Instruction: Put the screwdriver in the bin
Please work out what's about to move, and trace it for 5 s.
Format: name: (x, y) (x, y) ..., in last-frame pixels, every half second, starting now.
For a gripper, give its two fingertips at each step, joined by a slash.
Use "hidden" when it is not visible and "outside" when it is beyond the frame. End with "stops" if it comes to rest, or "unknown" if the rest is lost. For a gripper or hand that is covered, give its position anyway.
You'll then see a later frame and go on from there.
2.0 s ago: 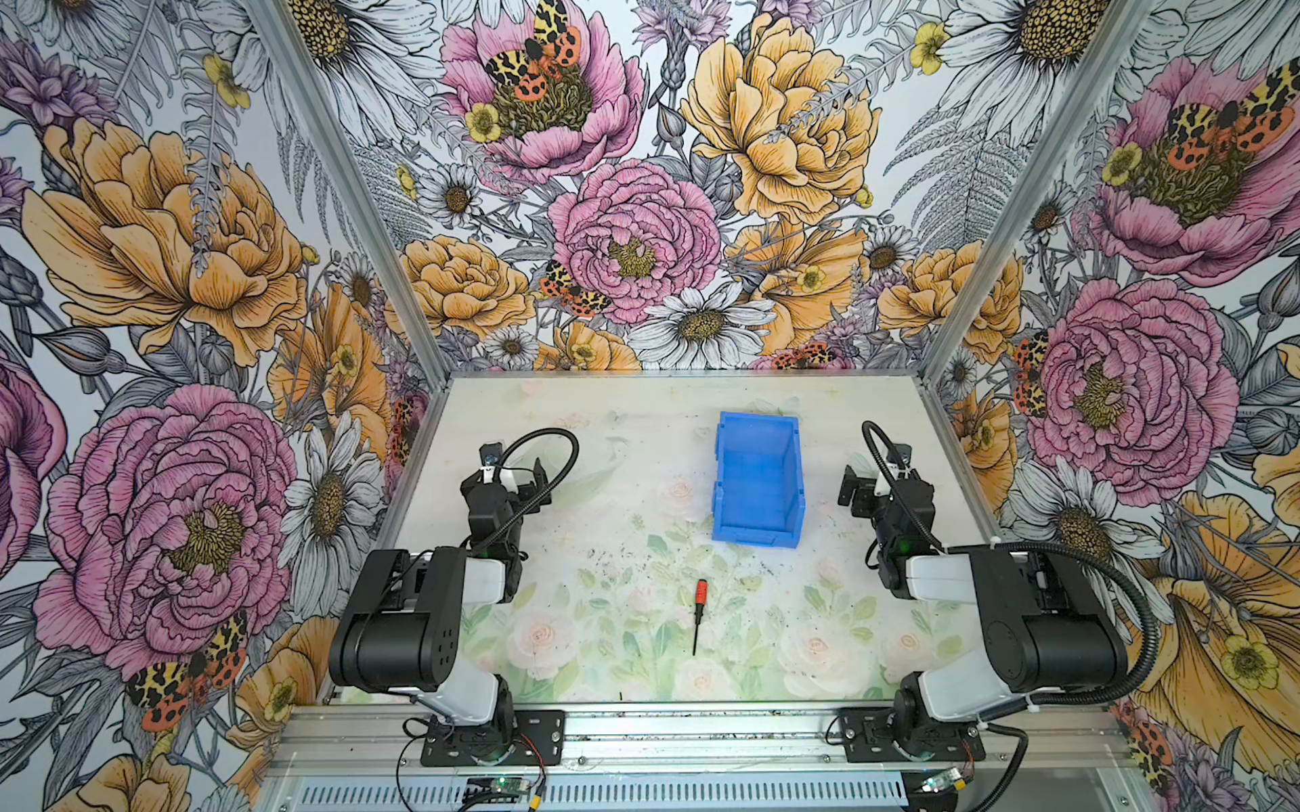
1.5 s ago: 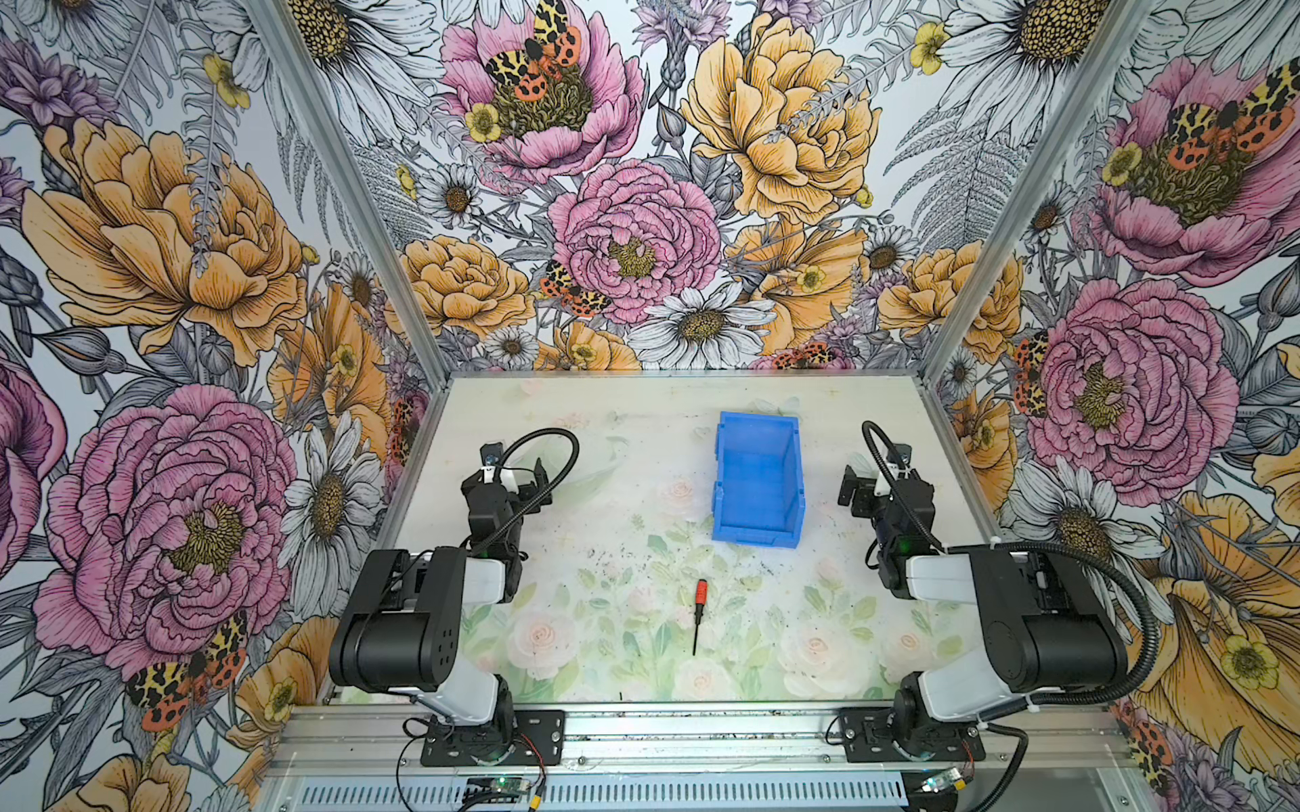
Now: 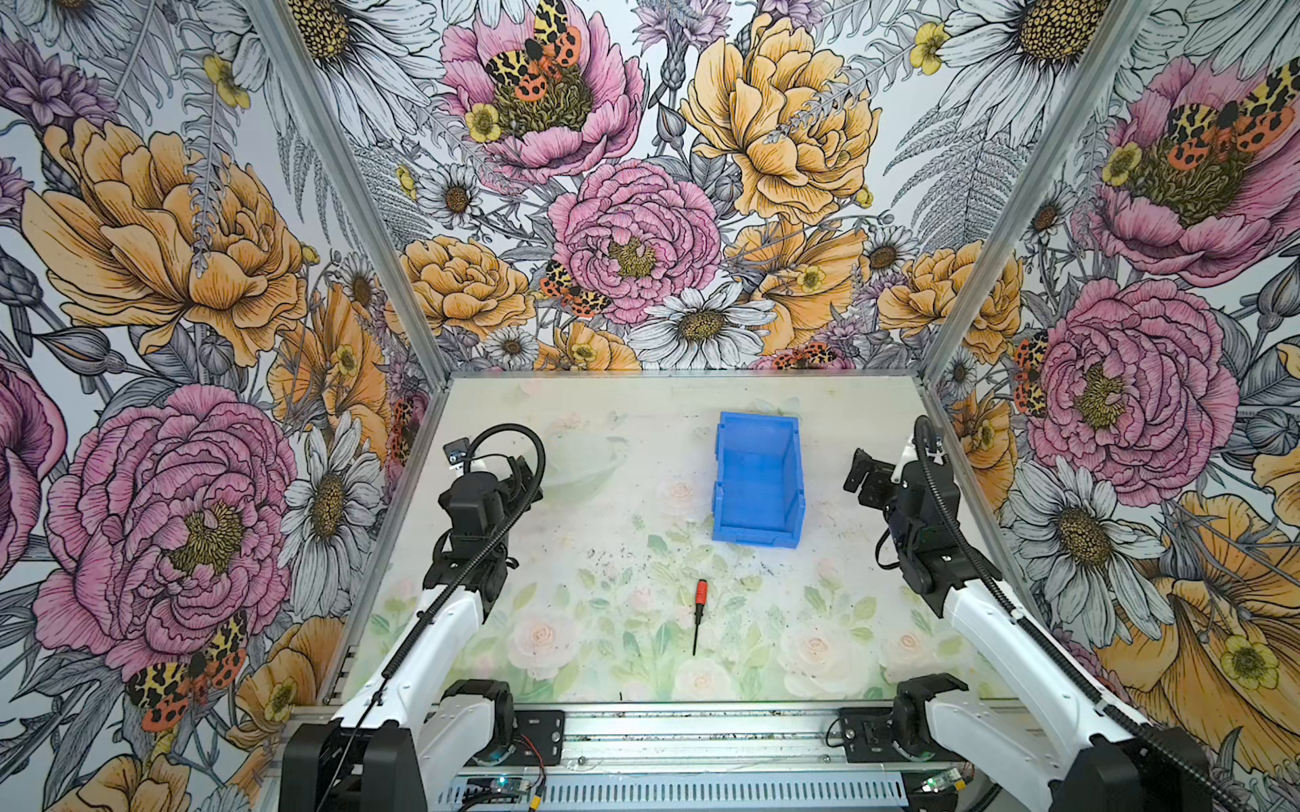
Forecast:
red-handled screwdriver: (699, 613) (699, 613) (699, 613) (699, 613) (699, 613) (699, 613) (700, 613) (706, 612) (719, 586) (743, 521) (753, 477)
left gripper: (490, 459)/(524, 459) (529, 491)/(561, 495) (568, 524)/(597, 531) (607, 556)/(634, 566) (606, 568)/(632, 577) (604, 579)/(631, 588) (603, 589)/(629, 597) (602, 589)/(628, 595) (603, 588)/(629, 595) (616, 579)/(641, 587) (641, 560)/(666, 567)
right gripper: (855, 451)/(890, 457) (826, 490)/(857, 489) (797, 529)/(823, 520) (768, 568)/(790, 552) (739, 579)/(762, 568) (710, 590)/(734, 584) (688, 598)/(711, 596) (695, 595)/(714, 593) (710, 568)/(726, 566) (735, 506)/(752, 505) (745, 463)/(761, 463)

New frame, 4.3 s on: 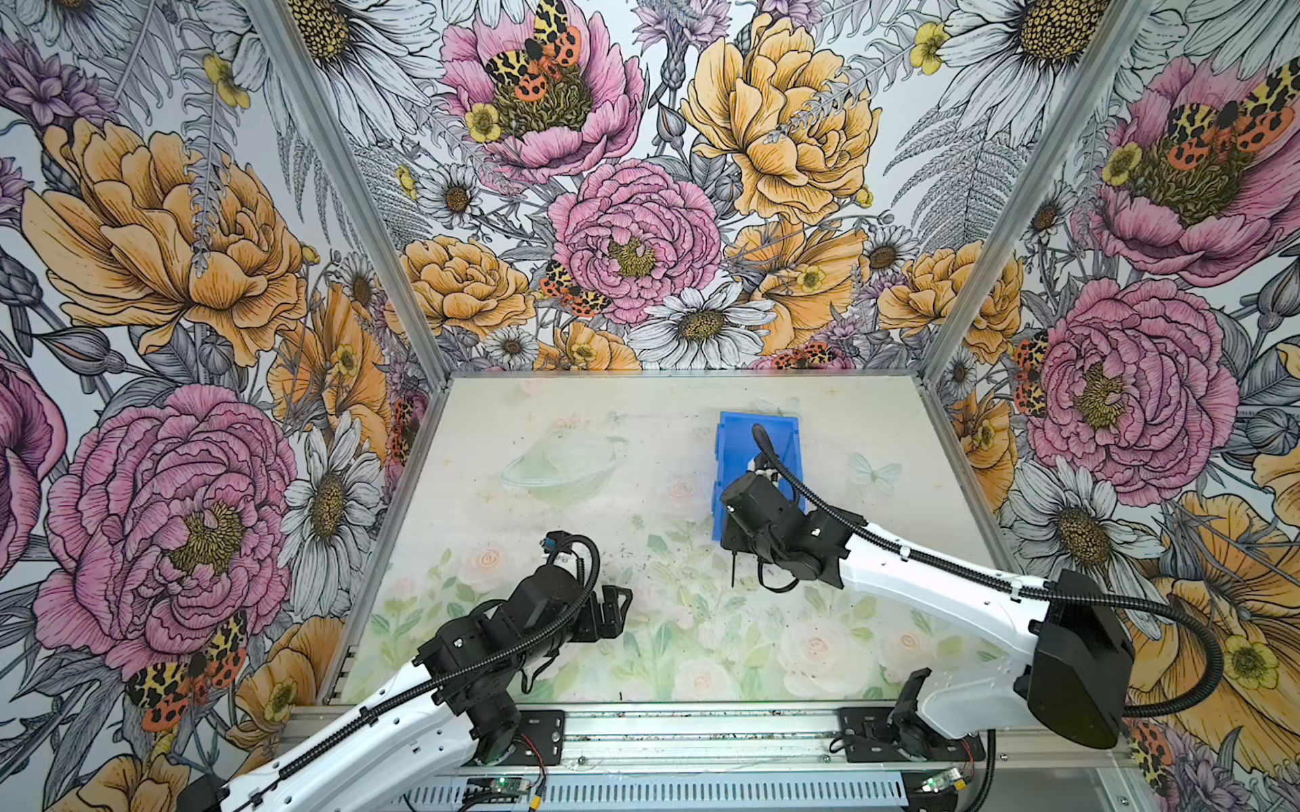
red-handled screwdriver: (735, 548) (756, 481) (750, 471) (743, 481) stops
left gripper: (605, 587)/(632, 595) (632, 568)/(656, 577) (656, 548)/(680, 552) (668, 546)/(693, 552) (670, 546)/(695, 552) (669, 545)/(694, 551) (661, 544)/(688, 550) (643, 550)/(670, 554) (614, 558)/(645, 560) (595, 561)/(629, 559) (572, 548)/(606, 545)
right gripper: (727, 532)/(743, 530) (747, 467)/(764, 467) (741, 457)/(758, 457) (735, 467)/(752, 467) (733, 467)/(750, 467) (732, 467)/(751, 467) (731, 465)/(756, 465) (739, 467)/(765, 464) (753, 477)/(778, 466) (780, 494)/(805, 479) (809, 499)/(836, 488)

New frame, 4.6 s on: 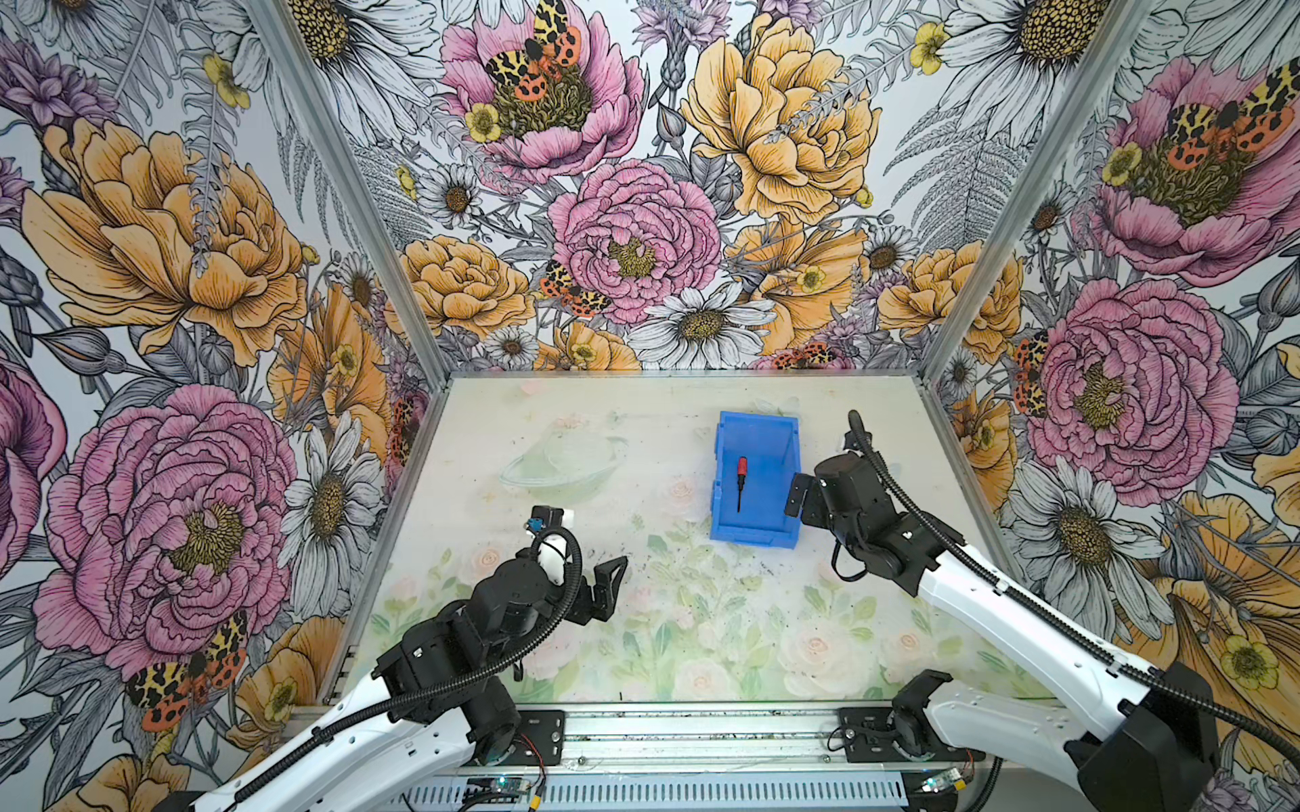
left gripper: (593, 560)/(628, 558) (567, 545)/(601, 542) (540, 531)/(575, 525) (520, 518)/(557, 512) (507, 515)/(546, 511) (499, 509)/(539, 505) (497, 501)/(536, 497) (496, 492)/(535, 488) (500, 475)/(538, 471) stops
right gripper: (788, 499)/(812, 483) (814, 499)/(842, 489) (840, 498)/(872, 496) (851, 490)/(886, 492) (846, 485)/(880, 487) (847, 483)/(882, 485) (848, 479)/(883, 481) (849, 474)/(884, 476) stops

